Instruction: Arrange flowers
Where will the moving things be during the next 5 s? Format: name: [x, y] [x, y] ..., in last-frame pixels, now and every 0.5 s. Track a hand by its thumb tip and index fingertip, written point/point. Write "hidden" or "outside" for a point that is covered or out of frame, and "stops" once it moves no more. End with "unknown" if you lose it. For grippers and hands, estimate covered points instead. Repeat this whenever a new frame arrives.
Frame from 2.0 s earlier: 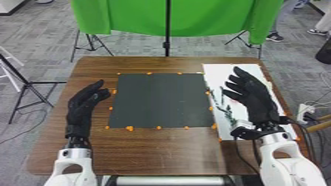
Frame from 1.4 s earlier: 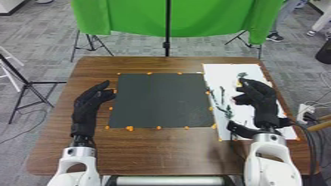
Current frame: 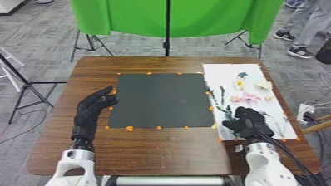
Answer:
leafy green sprig: [231, 120] [231, 120] [199, 113] [166, 106] [149, 106] [142, 112] [140, 114] [136, 114] stops
left robot hand: [117, 101]/[112, 87] [117, 102]/[113, 88] [106, 103]/[102, 90] [95, 103]/[91, 93] [94, 104]/[89, 94] [99, 104]/[95, 93] [100, 106]/[95, 95] [101, 107]/[96, 95] stops
right robot hand: [222, 123]/[235, 115] [227, 122]/[231, 115] [196, 114]/[200, 107] [166, 106]/[169, 98] [146, 101]/[152, 94] [133, 98]/[143, 93] [129, 100]/[143, 94] [128, 111]/[141, 106] [172, 98]/[185, 91] [229, 79]/[239, 69] [264, 122]/[278, 116]

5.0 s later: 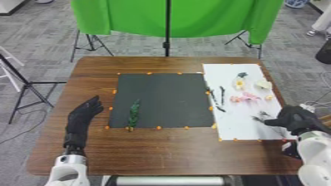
thin three-branched stem: [272, 123] [269, 122] [221, 100] [167, 108] [153, 109] [158, 111] [169, 113] [158, 114] [152, 114] stops
left robot hand: [103, 107]/[98, 96] [104, 107]/[99, 96] [106, 107]/[101, 96] [108, 107]/[104, 96] [110, 108]/[106, 96] [112, 109]/[109, 97] stops
right robot hand: [264, 122]/[278, 116] [272, 123]/[278, 119] [225, 100]/[231, 97] [171, 108]/[177, 104] [154, 109]/[161, 104] [153, 107]/[164, 103] [164, 105]/[176, 102] [154, 105]/[166, 102] [151, 109]/[163, 105] [159, 119]/[172, 113] [160, 115]/[173, 111]

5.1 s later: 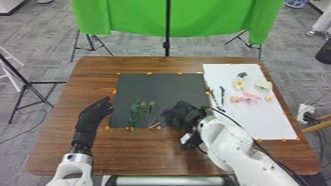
forked dark green stem: [218, 99] [218, 99] [218, 99] [218, 99] [209, 103] [200, 107] [191, 111] [187, 113] [184, 114] stops
right robot hand: [161, 114]/[173, 110] [175, 99]/[188, 97] [207, 93]/[218, 90] [212, 95]/[227, 90] [208, 97]/[219, 92] [203, 100]/[212, 94] [199, 102]/[204, 97] [190, 113]/[196, 105] [196, 112]/[201, 103] [222, 97]/[226, 87] [231, 99]/[235, 93]

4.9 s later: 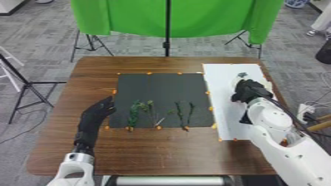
small peach flower: [235, 99] [231, 100] [219, 83] [152, 84] [118, 98] [123, 108] [126, 111] stops
pink lily: hidden hidden hidden [251, 100] [251, 100] [251, 100] [251, 100] [251, 100] [251, 100] [252, 100] [238, 86]
left robot hand: [116, 110]/[112, 97] [116, 110]/[112, 97] [109, 107]/[104, 96] [85, 106]/[81, 96] [85, 105]/[79, 96] [88, 104]/[82, 95] [89, 105]/[83, 95] [90, 106]/[84, 96] [89, 108]/[83, 98] [92, 108]/[85, 98] [92, 108]/[85, 98]
right robot hand: [232, 99]/[236, 92] [230, 102]/[234, 96] [220, 85]/[223, 79] [154, 85]/[154, 78] [120, 98]/[116, 91] [124, 108]/[121, 100] [124, 99]/[123, 89] [159, 70]/[163, 59] [238, 80]/[246, 73] [244, 100]/[251, 96] [234, 87]/[237, 82]

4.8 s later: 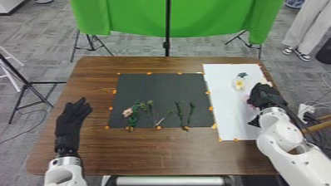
pink lily: [252, 101] [217, 63] [151, 75] [142, 83] [142, 90] [141, 97] stops
small cream daisy: hidden hidden [268, 98] [268, 98] [268, 98] [268, 98] [268, 98] [268, 98] [268, 98] [270, 91] [215, 83]
right robot hand: [248, 102]/[251, 97] [214, 66]/[216, 59] [150, 76]/[148, 70] [140, 82]/[138, 76] [139, 88]/[136, 81] [137, 94]/[135, 87] [179, 95]/[181, 89] [221, 96]/[227, 91] [263, 97]/[274, 92] [266, 90]/[271, 86] [212, 82]/[216, 77]

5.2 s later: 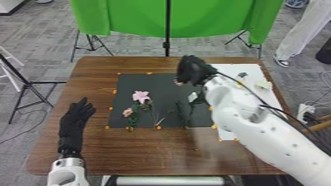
small cream daisy: [179, 82] [150, 98] [150, 104] [149, 107] stops
white flower with yellow centre: [239, 83] [239, 83] [239, 83] [239, 83] [239, 83] [239, 83] [239, 83] [239, 83] [239, 83] [238, 83] [225, 73]
right robot hand: [177, 81]/[179, 75] [148, 95]/[147, 89] [148, 103]/[146, 96] [147, 105]/[145, 98] [147, 103]/[145, 96] [173, 93]/[175, 86] [217, 76]/[225, 70] [249, 66]/[263, 60] [237, 79]/[249, 73] [235, 85]/[239, 78] [227, 76]/[230, 69]

